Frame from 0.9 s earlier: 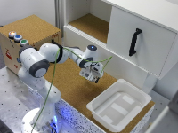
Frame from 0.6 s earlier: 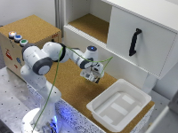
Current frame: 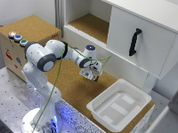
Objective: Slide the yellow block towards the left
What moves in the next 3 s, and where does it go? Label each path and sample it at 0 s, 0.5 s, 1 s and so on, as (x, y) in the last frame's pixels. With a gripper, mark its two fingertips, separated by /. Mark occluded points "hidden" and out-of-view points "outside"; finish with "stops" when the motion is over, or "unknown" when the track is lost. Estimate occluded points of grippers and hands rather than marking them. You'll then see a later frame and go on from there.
yellow block: (86, 77) (84, 76) (82, 75) (77, 73) (72, 70) (68, 67) (65, 65)
gripper: (92, 74)/(90, 73) (88, 73)/(88, 73) (86, 73)/(86, 73) (80, 70)/(80, 70) (75, 67)/(75, 67) (69, 64)/(69, 64) (66, 61)/(66, 61)

